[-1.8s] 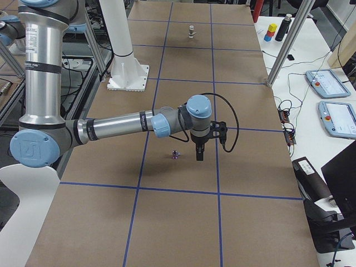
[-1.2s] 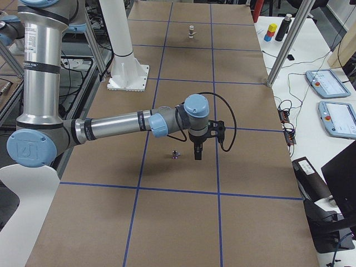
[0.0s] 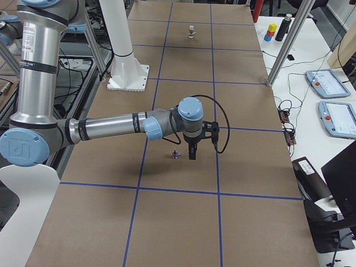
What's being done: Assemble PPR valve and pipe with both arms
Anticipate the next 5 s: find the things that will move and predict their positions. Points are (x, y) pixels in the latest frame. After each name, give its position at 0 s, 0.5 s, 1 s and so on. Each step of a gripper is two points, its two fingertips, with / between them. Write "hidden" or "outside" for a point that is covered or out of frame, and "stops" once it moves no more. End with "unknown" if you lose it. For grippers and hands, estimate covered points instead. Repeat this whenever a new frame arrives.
white PPR valve: (191, 32) (191, 32) (191, 32) (191, 32) (191, 32) (191, 32) (191, 32) (192, 31) (194, 36) (199, 52) (203, 67)
robot's left gripper: outside (195, 3)/(194, 7) (194, 12)/(193, 18) (193, 20)/(192, 25) (192, 24)/(191, 30) (192, 25)/(191, 30) (192, 26)/(191, 30) (191, 27)/(190, 30) (194, 28)/(194, 31) (196, 43)/(196, 45) (203, 61)/(204, 64)
robot's right gripper: (194, 139)/(194, 157) (194, 137)/(194, 154) (195, 132)/(196, 148) (193, 129)/(195, 145) stops

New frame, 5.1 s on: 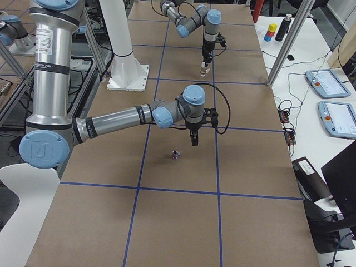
robot's left gripper: (203, 64)/(205, 67) (204, 70)/(206, 73) (205, 70)/(206, 73) (205, 70)/(206, 74) (204, 71)/(206, 74) (204, 66)/(206, 74) (200, 61)/(203, 68) (197, 59)/(198, 66) (210, 37)/(210, 43) (208, 21)/(207, 27) (206, 19)/(205, 25)
robot's right gripper: (193, 129)/(194, 144) (193, 128)/(194, 144) (192, 128)/(194, 144) (192, 128)/(194, 144) (192, 128)/(194, 144) (192, 127)/(194, 143) (192, 127)/(194, 142) (191, 128)/(193, 144) (190, 131)/(191, 147) (184, 135)/(186, 149) (181, 144)/(184, 158)

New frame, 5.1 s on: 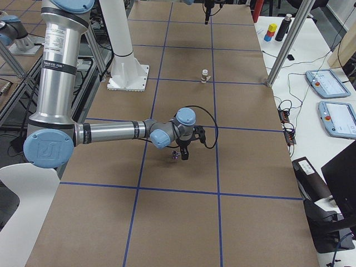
small chrome pipe fitting: (176, 155) (176, 155) (176, 155) (176, 155) (181, 148) (186, 140) (194, 122) (205, 92) (211, 73) (211, 67) (209, 67)
robot's right gripper: (180, 144)/(184, 158) (177, 145)/(179, 159) (172, 149)/(175, 161) (172, 150)/(174, 160) (173, 152)/(174, 156) (178, 143)/(179, 147) (197, 118)/(198, 122) (206, 87)/(207, 90) (209, 69)/(209, 72) (208, 62)/(208, 64) (205, 63)/(205, 66)

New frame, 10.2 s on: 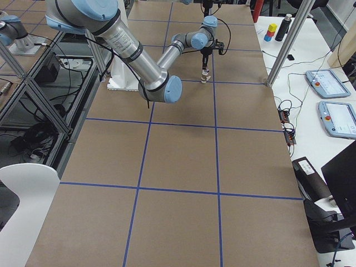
robot's left gripper: (204, 19)/(203, 25) (204, 19)/(203, 25) (204, 19)/(203, 25) (204, 19)/(203, 25) (204, 19)/(203, 25) (201, 15)/(200, 21) (201, 3)/(198, 9) outside/(196, 5) stops
robot's right gripper: (204, 67)/(204, 70) (204, 66)/(204, 70) (204, 66)/(204, 70) (205, 60)/(204, 69) (206, 67)/(205, 77) (209, 95)/(211, 106) (210, 127)/(213, 140) (209, 139)/(211, 155) stops

